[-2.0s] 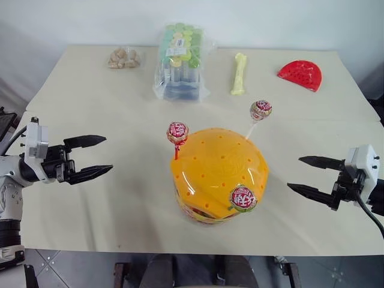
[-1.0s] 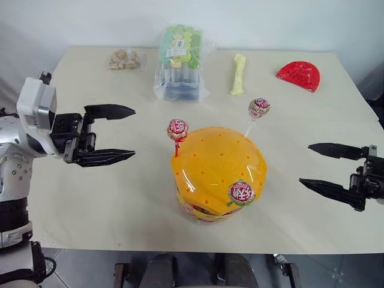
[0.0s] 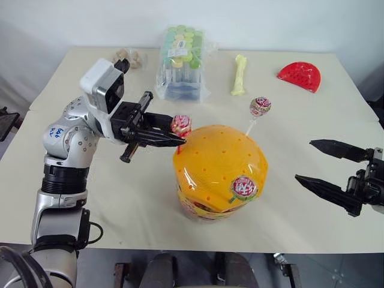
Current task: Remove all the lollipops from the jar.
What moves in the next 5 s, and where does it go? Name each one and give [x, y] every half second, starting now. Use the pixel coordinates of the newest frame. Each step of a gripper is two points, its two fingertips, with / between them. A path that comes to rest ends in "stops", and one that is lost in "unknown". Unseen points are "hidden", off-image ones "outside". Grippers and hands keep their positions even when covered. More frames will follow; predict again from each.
red lollipop: [181, 131] [187, 73] [127, 116] [103, 148] [90, 167] [82, 179] stops
green lollipop: [244, 189] [236, 186] [236, 185] [238, 186] [238, 187] [238, 187] [238, 182] [237, 181] [237, 179] [240, 176] [272, 148]
left gripper: [186, 126]/[187, 142] [198, 77]/[196, 85] [130, 114]/[132, 118] [108, 128]/[116, 134] [96, 123]/[113, 134] [116, 112]/[130, 130] [161, 95]/[151, 133] [154, 104]/[142, 144] [147, 113]/[134, 154] [143, 116]/[129, 157] [140, 113]/[128, 152]
right gripper: [310, 142]/[295, 176] [316, 136]/[300, 171] [314, 131]/[301, 167] [310, 130]/[297, 165] [309, 129]/[297, 163] [309, 131]/[296, 167] [304, 139]/[291, 182] [271, 155]/[263, 190] [239, 171]/[235, 198] [222, 182]/[222, 191] [246, 157]/[246, 164]

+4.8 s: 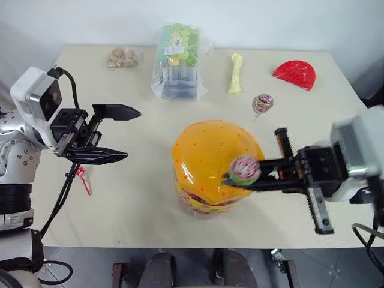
green lollipop: [244, 170] [316, 115] [328, 146] [322, 163] [312, 166] stops
pink lollipop with white stick: [260, 109] [260, 109] [260, 109] [260, 109] [260, 109] [259, 109] [259, 111] [257, 111] [259, 108] [279, 70] [330, 100]
left gripper: [142, 115]/[128, 155] [139, 110]/[128, 148] [134, 110]/[124, 149] [132, 111]/[123, 150] [133, 111]/[123, 149] [132, 109]/[123, 148] [128, 111]/[119, 151] [128, 109]/[119, 150] [132, 105]/[123, 145] [132, 104]/[123, 143] [132, 105]/[124, 142]
right gripper: [222, 176]/[222, 182] [283, 130]/[281, 136] [315, 156]/[314, 159] [316, 172]/[315, 174] [324, 161]/[308, 168] [316, 122]/[294, 141] [283, 108]/[268, 133] [260, 99]/[249, 130] [248, 99]/[241, 122] [253, 70]/[249, 79] [310, 102]/[307, 107]

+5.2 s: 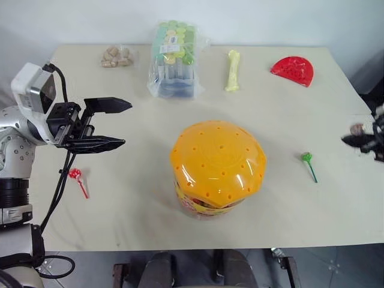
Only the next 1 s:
pink lollipop with white stick: [356, 136] [348, 171] [341, 181]
left gripper: [133, 106]/[125, 142] [130, 115]/[130, 144] [124, 116]/[129, 142]
right gripper: [343, 137]/[341, 139] [341, 169]/[339, 171] [344, 156]/[324, 167]

